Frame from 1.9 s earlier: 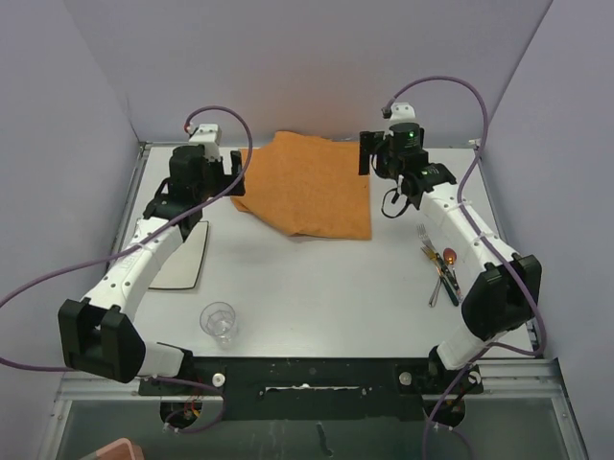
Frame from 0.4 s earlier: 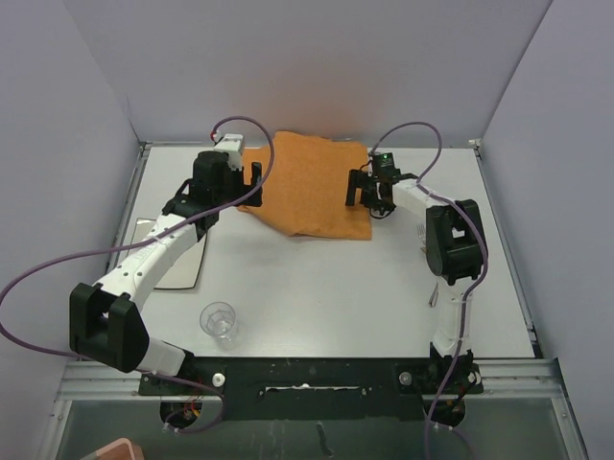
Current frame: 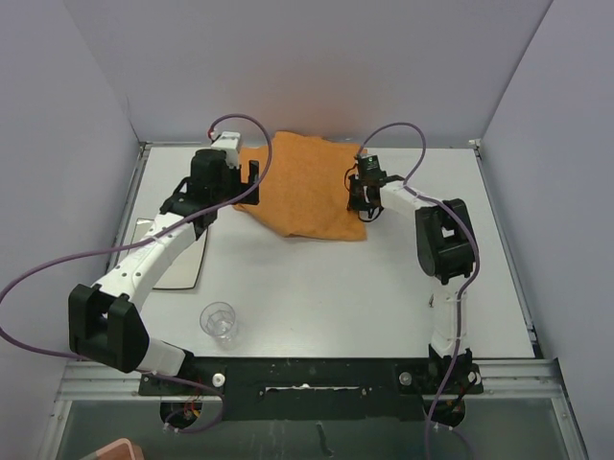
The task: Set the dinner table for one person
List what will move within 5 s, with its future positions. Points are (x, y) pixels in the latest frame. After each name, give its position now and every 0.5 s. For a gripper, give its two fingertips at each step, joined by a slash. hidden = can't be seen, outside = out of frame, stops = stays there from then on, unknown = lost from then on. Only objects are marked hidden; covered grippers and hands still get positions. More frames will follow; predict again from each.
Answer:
orange cloth placemat: (306, 187) (318, 189) (326, 188) (321, 184) (316, 180) (312, 177) (308, 178) (304, 180) (300, 180) (302, 179) (302, 192)
robot's left gripper: (222, 184)/(257, 188) (225, 190)/(259, 193) (280, 222)/(311, 233) (301, 232)/(331, 243) (304, 242)/(333, 257) (289, 231)/(321, 243) (286, 225)/(318, 235) (309, 193)/(335, 204) (307, 210)/(328, 222) (293, 204)/(295, 205) (279, 172)/(281, 173)
robot's right gripper: (349, 208)/(353, 208) (366, 206)/(369, 207) (374, 191)/(377, 191) (356, 159)/(360, 160) (354, 157)/(357, 157) (353, 140)/(357, 141) (346, 140)/(349, 140) (337, 147)/(340, 148) (333, 150)/(337, 150) (335, 160)/(338, 160) (342, 178)/(345, 178)

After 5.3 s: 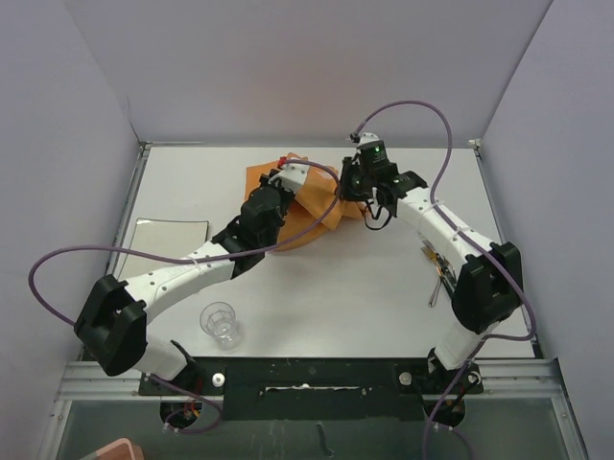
orange cloth placemat: (300, 203) (320, 218) (315, 218) (319, 220) (323, 233) (307, 264) (299, 257) (322, 222) (334, 210) stops
robot's left gripper: (275, 176)/(277, 177) (268, 185)/(270, 186) (265, 190)/(267, 191) (266, 183)/(268, 185) (265, 201)/(267, 203) (260, 224)/(262, 226) (267, 214)/(269, 216) (254, 199)/(256, 200) (253, 199)/(255, 200) (268, 198)/(269, 199) (303, 197)/(305, 197)
robot's right gripper: (338, 191)/(342, 191) (353, 172)/(356, 171) (351, 161)/(355, 160) (359, 155)/(363, 152) (362, 179)/(365, 175) (353, 190)/(356, 186) (323, 180)/(326, 178) (367, 158)/(370, 158) (363, 150)/(396, 145) (386, 150)/(396, 149) (371, 176)/(373, 176)

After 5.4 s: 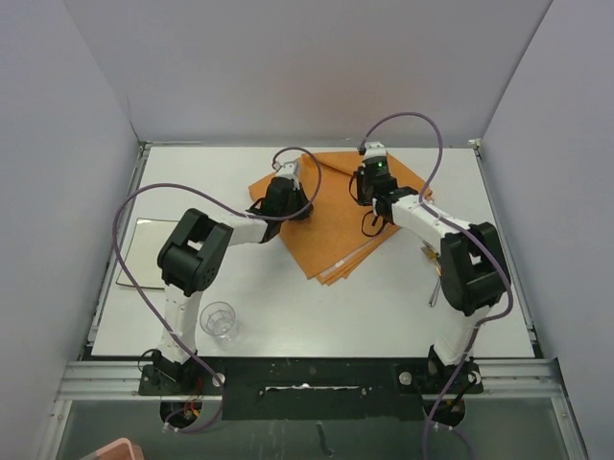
orange cloth placemat: (336, 210) (325, 217) (305, 231) (289, 243) (288, 244) (288, 244) (288, 244) (288, 244) (293, 241) (299, 236) (307, 228)
robot's left gripper: (311, 206)/(312, 206) (307, 218)/(308, 218) (294, 178)/(295, 178) (275, 176)/(276, 176) (266, 231)/(270, 231) (267, 226)/(271, 226) (265, 225)/(270, 225) (264, 221)/(268, 220) (262, 223)/(266, 223) (257, 227)/(261, 227) (254, 237)/(258, 238)
robot's right gripper: (364, 193)/(366, 192) (363, 201)/(365, 201) (336, 224)/(338, 223) (315, 248)/(317, 248) (319, 196)/(340, 184) (322, 232)/(340, 219) (316, 233)/(332, 220) (325, 223)/(327, 221) (345, 184)/(347, 183) (346, 177)/(348, 176) (364, 164)/(367, 163)

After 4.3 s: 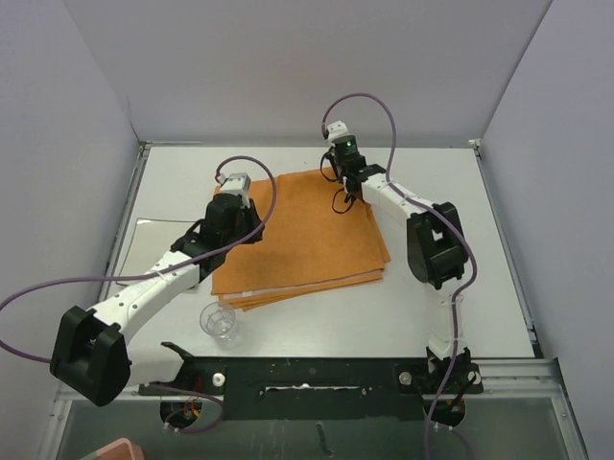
orange cloth placemat: (297, 238) (303, 233) (316, 219) (316, 218) (316, 218) (310, 219) (304, 223) (303, 230) (302, 236) stops
robot's left gripper: (259, 225)/(263, 225) (252, 235)/(256, 235) (255, 239)/(259, 239) (261, 241)/(264, 241) (275, 203)/(276, 203) (273, 204)/(275, 203) (273, 199)/(275, 199) (268, 207)/(269, 207) (261, 199)/(262, 199) (258, 203)/(259, 203) (257, 203)/(258, 203)
robot's right gripper: (346, 169)/(348, 168) (353, 168)/(355, 167) (366, 163)/(394, 155) (358, 162)/(370, 158) (377, 205)/(379, 205) (364, 225)/(366, 225) (343, 255)/(345, 254) (351, 246)/(353, 245) (364, 217)/(366, 217) (368, 189)/(370, 189) (371, 195)/(373, 195)

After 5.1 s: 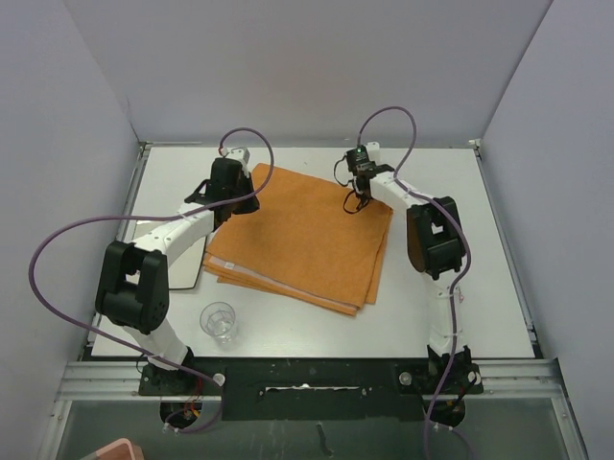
orange cloth placemat: (301, 238) (301, 238) (301, 238) (301, 238) (309, 229) (313, 224) (315, 223) stops
robot's left gripper: (257, 203)/(258, 203) (255, 205)/(257, 205) (254, 205)/(255, 205) (254, 205)/(255, 205) (253, 207)/(255, 207) (252, 209)/(253, 208) (252, 209)/(253, 208) (254, 203)/(256, 203) (242, 202)/(260, 201) (145, 223)/(166, 208) (125, 273)/(136, 250)
robot's right gripper: (372, 194)/(373, 194) (354, 163)/(356, 163) (372, 198)/(374, 198) (376, 212)/(378, 212) (377, 197)/(379, 197) (375, 187)/(377, 187) (375, 182)/(377, 182) (377, 177)/(379, 177) (375, 171)/(377, 171) (355, 162)/(369, 162) (332, 203)/(347, 201)

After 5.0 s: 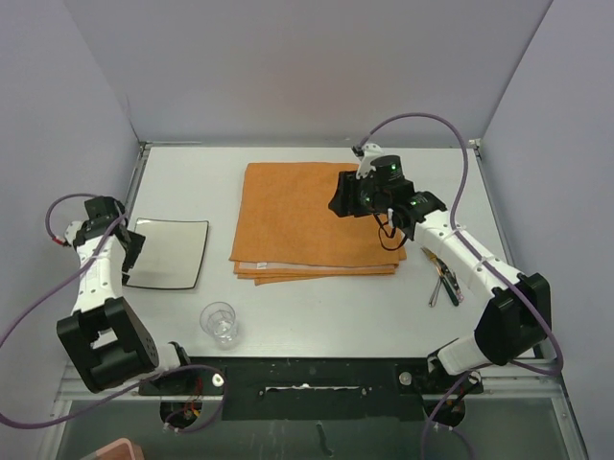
robot's left gripper: (127, 278)/(137, 254) (157, 297)/(159, 272) (138, 262)/(147, 237) (142, 269)/(153, 244) (128, 259)/(145, 236) (123, 274)/(124, 272) (115, 271)/(116, 269) (128, 249)/(130, 248) (145, 215)/(147, 214) (110, 227)/(112, 227) (120, 255)/(122, 255)
robot's right gripper: (330, 205)/(345, 203) (325, 215)/(341, 210) (304, 217)/(320, 212) (250, 214)/(262, 213) (235, 229)/(248, 230) (247, 214)/(259, 213) (276, 208)/(287, 205) (267, 226)/(278, 223) (280, 239)/(291, 235) (289, 258)/(301, 253) (288, 259)/(300, 253)

